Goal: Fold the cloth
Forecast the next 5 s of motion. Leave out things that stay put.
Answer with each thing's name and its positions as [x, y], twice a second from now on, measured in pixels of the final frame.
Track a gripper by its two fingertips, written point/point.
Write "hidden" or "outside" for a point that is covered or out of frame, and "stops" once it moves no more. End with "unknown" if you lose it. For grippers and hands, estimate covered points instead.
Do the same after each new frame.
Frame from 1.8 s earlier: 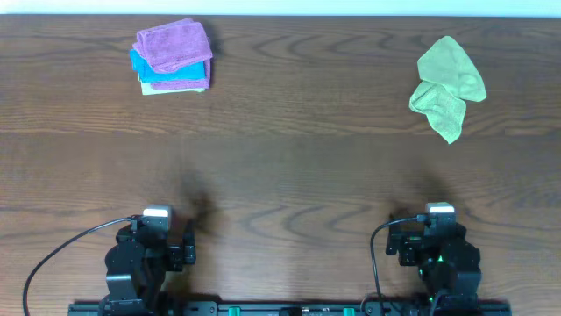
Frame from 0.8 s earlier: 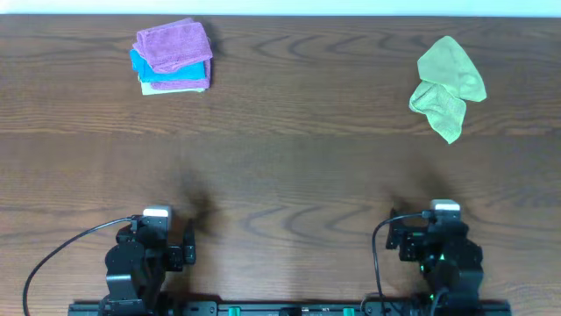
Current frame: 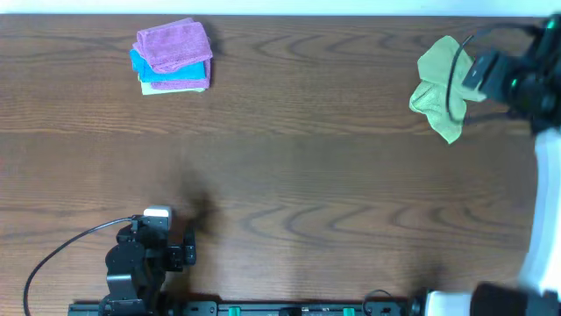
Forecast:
green cloth: [448, 88] [448, 88] [448, 88] [448, 88] [447, 89] [444, 92] [431, 98] [358, 115] [267, 118] [289, 115] [322, 123]
robot's left gripper: [148, 217]/[191, 221] [148, 217]/[191, 221] [148, 217]/[191, 221] [148, 217]/[191, 221] [148, 217]/[191, 221] [148, 217]/[191, 221] [148, 217]/[191, 221] [146, 223]/[189, 226] [135, 225]/[179, 225] [150, 220]/[193, 225] [165, 216]/[205, 220]
robot's right gripper: [475, 65]/[525, 87] [473, 58]/[521, 72] [456, 76]/[497, 88] [448, 89]/[482, 104] [440, 107]/[468, 120] [452, 115]/[452, 115] [445, 107]/[445, 107] [339, 110]/[339, 110] [266, 94]/[266, 94] [283, 97]/[283, 97] [405, 83]/[450, 93]

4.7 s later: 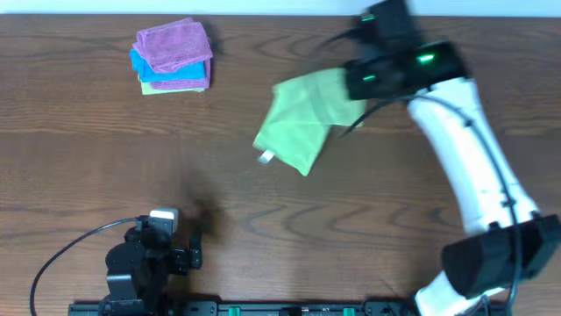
green cloth: [309, 114] [331, 128] stops
robot's left gripper: [159, 218]/[201, 225] [169, 206]/[207, 210] [184, 167]/[218, 165] [230, 120]/[247, 105] [272, 135]/[288, 111] [281, 114]/[304, 87] [296, 139]/[320, 115] [302, 136]/[313, 125] [313, 129]/[313, 128] [325, 138]/[325, 137] [331, 144]/[332, 144]
robot's right gripper: [358, 82]/[366, 82] [389, 88]/[433, 97] [396, 91]/[437, 103] [398, 124]/[431, 141] [396, 124]/[428, 142] [395, 124]/[427, 141] [395, 124]/[426, 141] [394, 126]/[426, 143] [386, 146]/[416, 162] [379, 143]/[402, 158] [379, 140]/[395, 153]

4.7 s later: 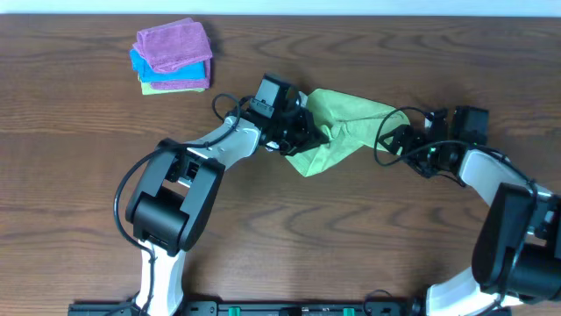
green cloth: [335, 128] [336, 128] [337, 128] [339, 136] [340, 148] [322, 163] [306, 172] stops
robot's left gripper: [328, 141]/[329, 141] [333, 146]/[334, 146] [331, 145]/[331, 145] [314, 134]/[314, 134] [313, 148]/[313, 147] [275, 192]/[276, 192] [243, 166]/[275, 167] [237, 160]/[271, 164] [230, 160]/[265, 163] stops
robot's right gripper: [381, 139]/[402, 156] [375, 132]/[392, 146] [389, 141]/[390, 142] [401, 155]/[401, 155] [406, 180]/[406, 180] [404, 193]/[408, 195] [388, 183]/[410, 190] [349, 170]/[372, 167] [323, 161]/[345, 154] [316, 167]/[332, 160] [322, 162]/[322, 162]

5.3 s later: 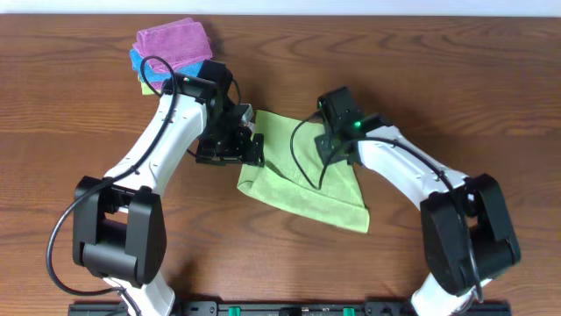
green cloth: [305, 170] [319, 152] [323, 147] [323, 147] [323, 147] [323, 147] [322, 148] [314, 153] [308, 155] stops
robot's left gripper: [229, 162]/[264, 164] [229, 162]/[264, 164] [229, 161]/[264, 163] [198, 128]/[234, 124] [169, 122]/[207, 114] [165, 127]/[202, 117] [163, 126]/[200, 116] [160, 120]/[198, 110] [160, 116]/[198, 107] [167, 119]/[202, 109] [168, 119]/[204, 109]
robot's right gripper: [333, 147]/[333, 147] [360, 112]/[361, 112] [361, 113]/[394, 109] [311, 144]/[337, 132] [287, 158]/[307, 144] [273, 165]/[287, 151] [283, 167]/[283, 167] [254, 202]/[255, 200] [242, 215]/[257, 204] [308, 177]/[335, 166] [341, 181]/[364, 173]

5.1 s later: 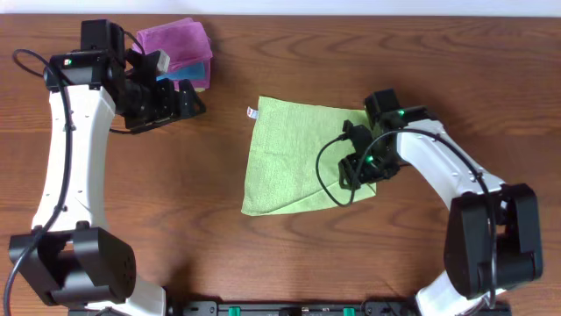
robot's left gripper: [169, 119]/[204, 109] [169, 119]/[204, 109] [169, 119]/[204, 109] [169, 119]/[204, 109] [169, 119]/[204, 109] [169, 125]/[205, 114] [178, 160]/[212, 148] [210, 187]/[233, 170] [231, 186]/[252, 166] [246, 195]/[268, 175] [255, 197]/[274, 182]
robot's right gripper: [342, 185]/[364, 178] [349, 186]/[366, 181] [348, 185]/[364, 180] [356, 187]/[356, 187] [362, 208]/[363, 207] [360, 206]/[386, 206] [352, 213]/[390, 213] [349, 218]/[381, 229] [349, 217]/[377, 236] [352, 207]/[378, 228] [351, 200]/[372, 219]

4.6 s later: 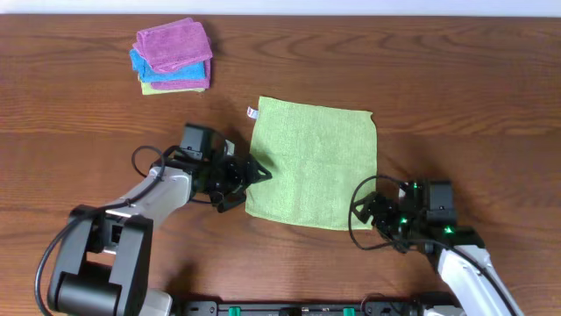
green cloth: [312, 164] [313, 164] [313, 164] [313, 164] [314, 164] [307, 169] [302, 169] [302, 159] [304, 146] [308, 140] [309, 137]
robot's left gripper: [248, 196]/[272, 176] [258, 197]/[273, 184] [260, 197]/[269, 190] [255, 201]/[271, 193] [264, 200]/[265, 200] [252, 208]/[253, 208] [248, 211]/[249, 211] [254, 172]/[255, 172] [250, 145]/[251, 145] [251, 135]/[251, 134] [250, 134]/[250, 134]
robot's right gripper: [352, 207]/[377, 227] [351, 198]/[370, 217] [350, 200]/[361, 211] [350, 201]/[360, 211] [354, 214]/[354, 214] [353, 212]/[353, 212] [353, 211]/[353, 211] [360, 185]/[360, 185] [365, 152]/[365, 152] [361, 124]/[361, 124] [356, 118]/[356, 118]

